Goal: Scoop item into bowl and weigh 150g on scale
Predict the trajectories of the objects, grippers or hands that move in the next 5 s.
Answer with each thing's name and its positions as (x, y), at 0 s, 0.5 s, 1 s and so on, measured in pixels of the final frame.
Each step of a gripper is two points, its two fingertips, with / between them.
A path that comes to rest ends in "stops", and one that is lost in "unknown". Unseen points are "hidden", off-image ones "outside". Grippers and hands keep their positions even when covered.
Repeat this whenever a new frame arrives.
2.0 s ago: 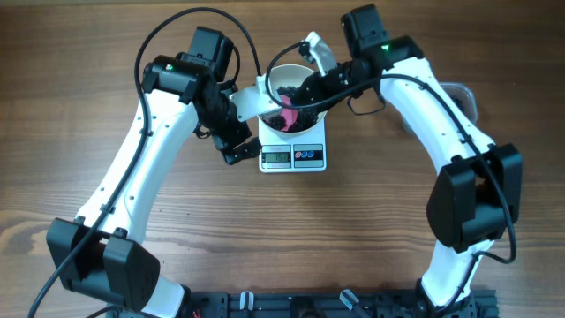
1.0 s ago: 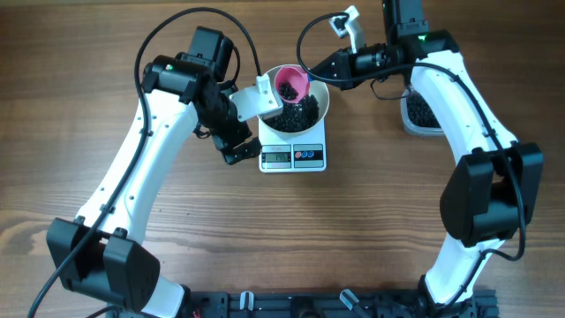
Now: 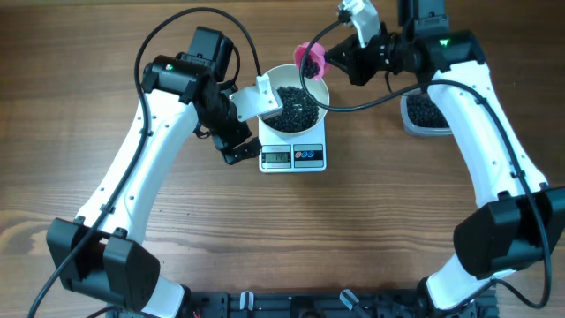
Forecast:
pink scoop with blue handle: (322, 58) (320, 62) (319, 59) (312, 63) (312, 65) stops

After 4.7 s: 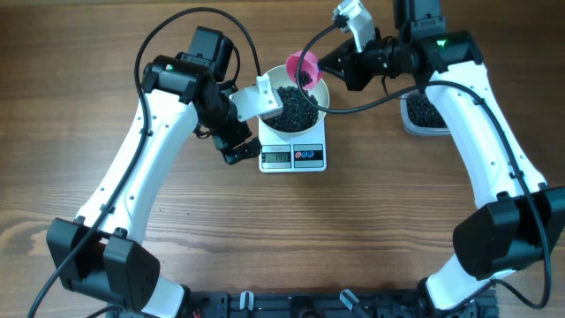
pink scoop with blue handle: (315, 67) (315, 67) (316, 67) (316, 67) (319, 66) (321, 65) (355, 65) (419, 80) (455, 91) (468, 95) (456, 101)
robot's right gripper: (321, 64)/(321, 63) (320, 64)/(320, 64) (324, 64)/(324, 63) (323, 64)/(323, 63) (325, 63)/(325, 63) (325, 63)/(326, 63) (352, 57)/(353, 57) (435, 71)/(435, 71) (467, 95)/(468, 95) (476, 97)/(476, 98) (455, 103)/(456, 102)

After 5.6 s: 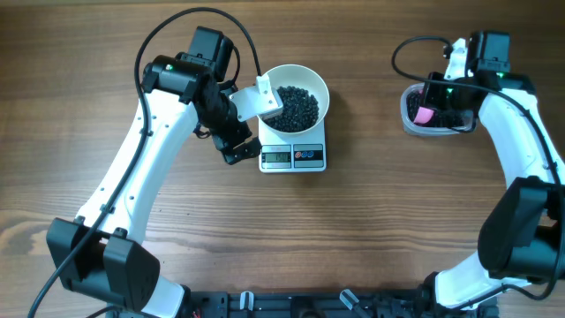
pink scoop with blue handle: (433, 109) (439, 108) (445, 108) (447, 108) (448, 109) (450, 110) (450, 111) stops
robot's right gripper: (424, 95)/(425, 96) (430, 89)/(444, 95) (448, 73)/(481, 82) (426, 49)/(440, 57) (433, 82)/(447, 92) (413, 64)/(425, 76) (466, 91)/(473, 105) (418, 67)/(426, 74) (394, 69)/(426, 80) stops

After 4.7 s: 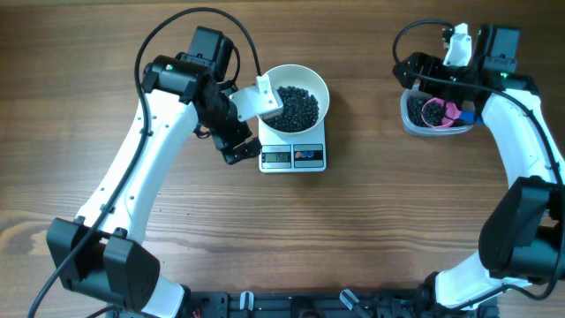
robot's right gripper: (395, 70)/(426, 80) (395, 70)/(426, 80) (395, 70)/(426, 80) (395, 70)/(427, 80) (395, 70)/(427, 80) (399, 53)/(435, 51) (432, 26)/outside (430, 78)/(496, 43) (403, 158)/(468, 127) (429, 160)/(490, 149) (422, 154)/(470, 153)

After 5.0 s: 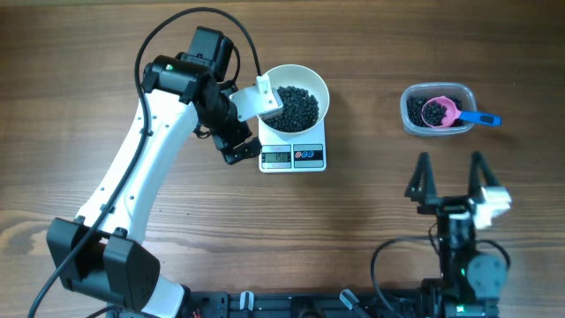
robot's left gripper: (241, 113)/(258, 153) (241, 113)/(258, 153) (241, 113)/(258, 153) (241, 113)/(258, 153) (241, 113)/(258, 153) (241, 113)/(258, 153) (241, 113)/(258, 153) (241, 113)/(258, 153) (241, 113)/(258, 153) (241, 113)/(258, 153) (231, 76)/(269, 100)
robot's right gripper: (422, 154)/(470, 153) (411, 161)/(455, 162) stops

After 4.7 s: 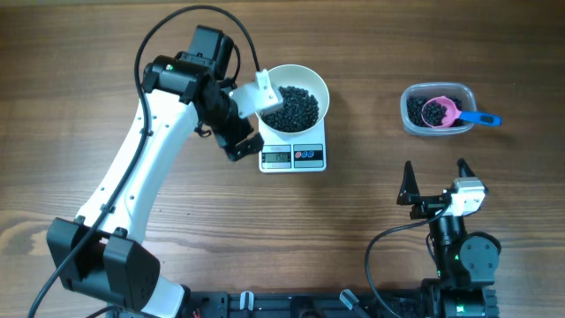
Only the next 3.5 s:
robot's left gripper: (241, 110)/(260, 148) (198, 26)/(248, 44) (119, 43)/(174, 26) (118, 112)/(168, 110) (118, 158)/(162, 161) (135, 167)/(173, 158) (141, 171)/(189, 167) (127, 174)/(175, 166)

